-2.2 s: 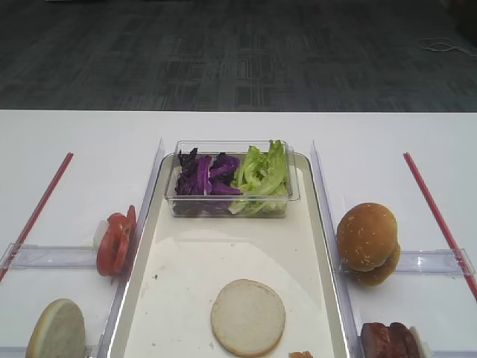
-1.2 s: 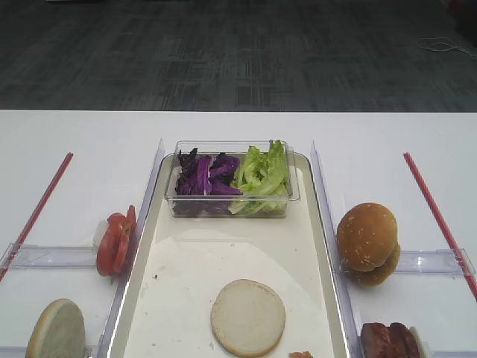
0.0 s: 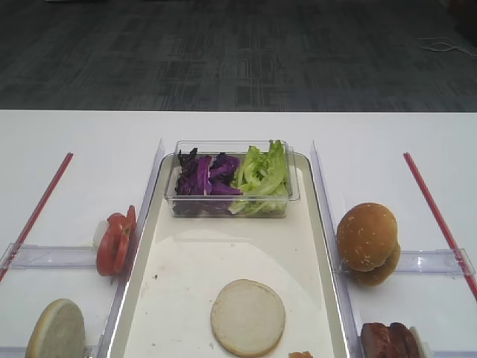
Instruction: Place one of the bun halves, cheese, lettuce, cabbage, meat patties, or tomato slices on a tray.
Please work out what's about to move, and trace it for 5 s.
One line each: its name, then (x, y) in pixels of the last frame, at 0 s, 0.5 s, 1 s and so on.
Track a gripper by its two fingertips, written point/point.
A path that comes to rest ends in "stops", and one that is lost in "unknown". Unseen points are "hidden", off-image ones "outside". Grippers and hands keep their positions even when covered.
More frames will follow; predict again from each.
robot's left gripper: outside outside outside outside outside/(10, 223) outside/(25, 214) (36, 215)/(68, 214) (87, 197)/(118, 196) (122, 205)/(152, 206) (118, 204)/(144, 204) (116, 224)/(142, 225)

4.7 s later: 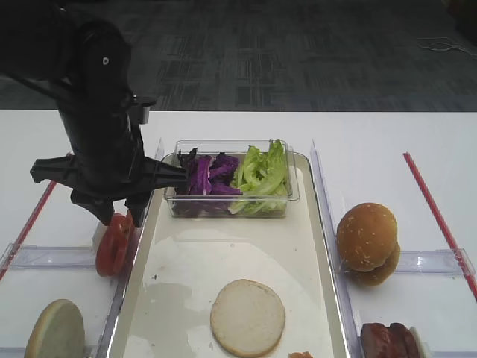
red tomato slice: (121, 240) (121, 240) (121, 240) (121, 240) (121, 240) (121, 240) (121, 240) (120, 240) (119, 237) (118, 222) (118, 212)
robot's left gripper: (115, 220)/(141, 221) (119, 230)/(145, 231) (127, 235)/(151, 236) (125, 233)/(146, 234) (121, 242)/(141, 244) (124, 242)/(137, 243) (127, 242)/(134, 243) (126, 243)/(132, 243) (123, 242)/(128, 243) (117, 223)/(123, 224) (117, 214)/(122, 214)

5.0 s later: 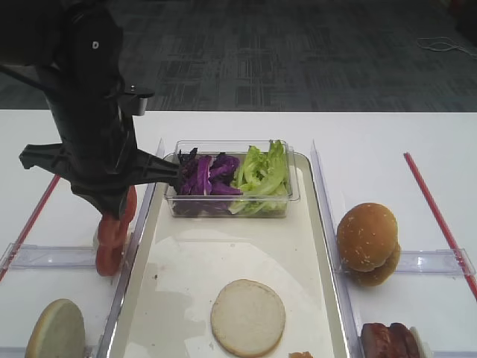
red tomato slice: (118, 213) (118, 205) (114, 203) (112, 227) (117, 243) (129, 252) (155, 275) (191, 263) (226, 268) (244, 298) (253, 300)
robot's left gripper: (116, 214)/(121, 215) (117, 201)/(123, 202) (111, 204)/(117, 204) (109, 227)/(115, 227) (110, 250)/(116, 249) (127, 246)/(132, 245) (147, 283)/(152, 281) (187, 267)/(192, 265) (220, 272)/(224, 269) (241, 302)/(244, 300) (236, 317)/(239, 315)

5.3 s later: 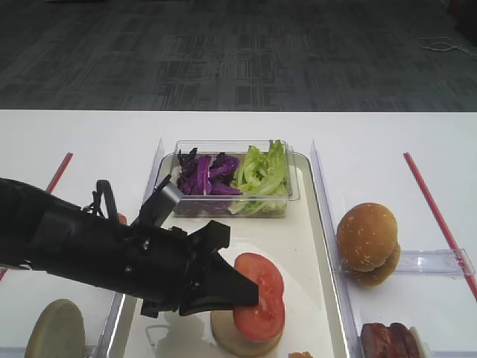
red tomato slice: (259, 297) (258, 306) (254, 305) (251, 305) (254, 308) (257, 313) (256, 308) (252, 309) (247, 310) (244, 310) (238, 309)
robot's left gripper: (253, 301)/(256, 298) (253, 309)/(256, 306) (246, 308)/(249, 306) (246, 309)/(250, 307) (249, 309)/(252, 307) (251, 319)/(255, 317) (253, 312)/(256, 310) (247, 317)/(263, 306) (241, 310)/(259, 295) (239, 307)/(257, 291) (226, 293)/(242, 275)

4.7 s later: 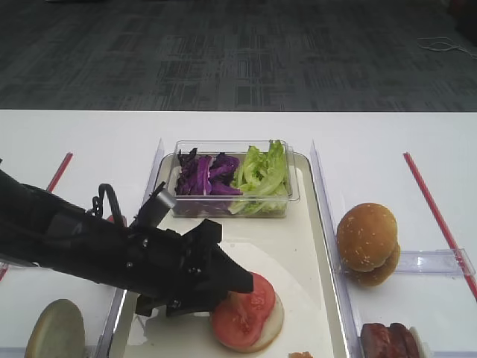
robot's left gripper: (235, 304)/(252, 287) (218, 285)/(234, 267) (214, 277)/(229, 259) (218, 275)/(232, 256) (217, 267)/(232, 248) (204, 273)/(224, 258) (181, 264)/(203, 254) (153, 249)/(176, 243) (116, 217)/(140, 216) (92, 214)/(117, 217) (50, 202)/(75, 202)

